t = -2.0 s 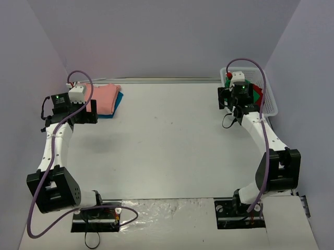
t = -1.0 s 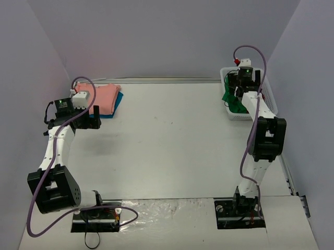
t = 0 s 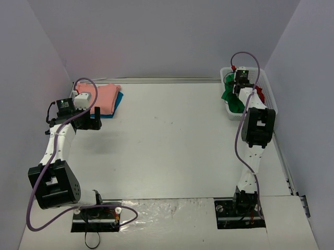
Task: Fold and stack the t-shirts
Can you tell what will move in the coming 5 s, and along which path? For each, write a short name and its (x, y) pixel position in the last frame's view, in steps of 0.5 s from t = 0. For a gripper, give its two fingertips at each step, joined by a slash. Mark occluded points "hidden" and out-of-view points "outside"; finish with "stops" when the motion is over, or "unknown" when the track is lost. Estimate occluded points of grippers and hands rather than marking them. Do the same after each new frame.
green t-shirt: (239, 95) (237, 95) (236, 95) (234, 95) (198, 114) (162, 135) (149, 142) (149, 142) (150, 140) (153, 138) (161, 134)
left gripper: (85, 107)/(97, 107) (85, 107)/(97, 107) (85, 107)/(97, 107) (85, 107)/(98, 107) (85, 107)/(98, 107) (85, 107)/(98, 107) (87, 108)/(100, 108) (92, 111)/(104, 111) (100, 113)/(111, 115) (109, 117)/(119, 120) (113, 121)/(123, 125)
right gripper: (236, 86)/(240, 86) (234, 83)/(237, 83) (232, 80)/(235, 80) (230, 77)/(232, 77) (208, 94)/(215, 100) (184, 112)/(197, 124) (169, 139)/(184, 149) (167, 151)/(181, 159) (179, 144)/(188, 148) (199, 123)/(202, 123) (200, 111)/(205, 111)

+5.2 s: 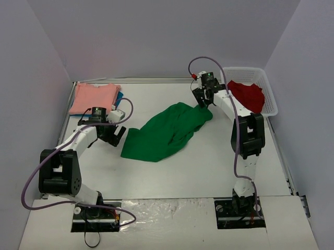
green t-shirt: (165, 132) (165, 132) (165, 132) (165, 132) (166, 131) (165, 128) (162, 124) (160, 125) (161, 127) (164, 129) (165, 133)
left gripper: (115, 122)/(125, 127) (123, 131)/(132, 137) (131, 141)/(139, 148) (133, 142)/(140, 148) (131, 143)/(133, 145) (126, 129)/(128, 131) (119, 119)/(121, 120) (118, 120)/(120, 121) (117, 120)/(118, 122) (115, 120)/(117, 122) (112, 119)/(114, 121)
right gripper: (200, 107)/(207, 106) (200, 107)/(207, 113) (200, 107)/(207, 121) (199, 107)/(207, 121) (192, 118)/(203, 132) (182, 132)/(196, 144) (178, 133)/(191, 144) (174, 130)/(187, 138) (182, 133)/(190, 138) (193, 138)/(196, 140) (197, 133)/(202, 137)

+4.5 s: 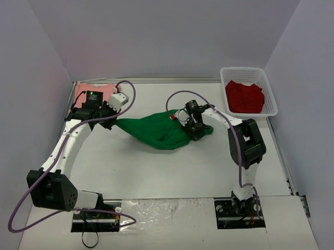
green t-shirt: (164, 129) (165, 133) (166, 137) (167, 140) (167, 140) (167, 140) (167, 140) (173, 139) (182, 137) (186, 136) (187, 138)
left gripper: (115, 120)/(117, 122) (112, 119)/(114, 121) (109, 118)/(110, 119) (106, 117)/(108, 118) (107, 116)/(108, 117) (102, 116)/(104, 118) (102, 117)/(104, 119) (117, 114)/(118, 116) (141, 109)/(143, 110) (154, 109)/(156, 109) (156, 112)/(159, 112)
right gripper: (194, 139)/(196, 140) (197, 133)/(202, 137) (201, 128)/(209, 135) (195, 125)/(207, 135) (148, 140)/(165, 146) (129, 149)/(144, 152) (139, 139)/(142, 140) (170, 132)/(173, 132) (200, 133)/(205, 131) (201, 134)/(210, 130) (191, 125)/(201, 127)

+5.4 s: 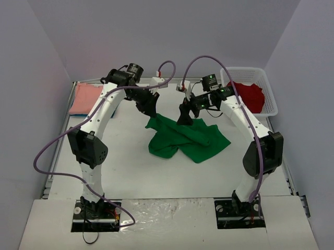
green t-shirt: (187, 138) (187, 138) (187, 138) (187, 138) (187, 137) (191, 135) (199, 131) (205, 131) (206, 131) (206, 131) (198, 127)
left gripper: (154, 116)/(156, 115) (156, 115)/(158, 114) (157, 115)/(159, 114) (158, 115)/(161, 114) (157, 115)/(161, 115) (146, 119)/(154, 122) (142, 135)/(150, 135) (161, 157)/(168, 148) (167, 158)/(176, 149) (176, 156)/(182, 150) (167, 137)/(169, 136)
right gripper: (179, 123)/(190, 124) (173, 125)/(184, 126) (170, 124)/(182, 125) (171, 121)/(179, 121) (175, 115)/(177, 116) (190, 107)/(192, 109) (213, 95)/(215, 97) (225, 96)/(227, 98) stops

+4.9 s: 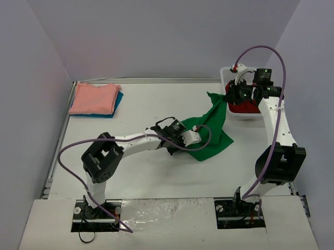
green t-shirt: (206, 131) (177, 116) (176, 126) (178, 129) (179, 130) (179, 130) (179, 130) (179, 130) (179, 130) (180, 132) (181, 134)
left gripper: (177, 150)/(180, 148) (140, 103)/(142, 104) (145, 142)/(148, 140) (153, 152)/(162, 146) (156, 156)/(170, 150) (146, 162)/(160, 157) (138, 164)/(152, 160) (136, 164)/(151, 159) (137, 162)/(147, 158) (136, 157)/(140, 155) (134, 154)/(137, 153)
right gripper: (224, 97)/(226, 99) (227, 90)/(229, 92) (225, 103)/(226, 105) (226, 107)/(227, 109) (226, 109)/(228, 111) (225, 110)/(227, 112) (225, 112)/(226, 114) (224, 112)/(226, 114) (224, 114)/(226, 117) (226, 119)/(227, 121) (223, 123)/(227, 132)

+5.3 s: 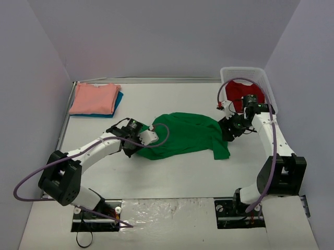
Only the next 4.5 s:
green t-shirt: (183, 136) (183, 136) (183, 136) (183, 136) (183, 136) (181, 132) (178, 125) (174, 123) (170, 129) (171, 120)
left gripper: (133, 154)/(136, 152) (133, 155)/(136, 154) (133, 156)/(136, 155) (133, 156)/(136, 155) (133, 156)/(136, 155) (129, 143)/(131, 142) (116, 121)/(118, 123) (105, 121)/(107, 123) (97, 105)/(99, 107) (107, 89)/(109, 90)
right gripper: (221, 125)/(226, 141) (205, 137)/(217, 151) (203, 145)/(217, 159) (203, 147)/(217, 161) (208, 151)/(217, 159) (222, 134)/(225, 136) (233, 108)/(235, 111) (240, 102)/(241, 104) (242, 83)/(244, 85) (231, 68)/(232, 70)

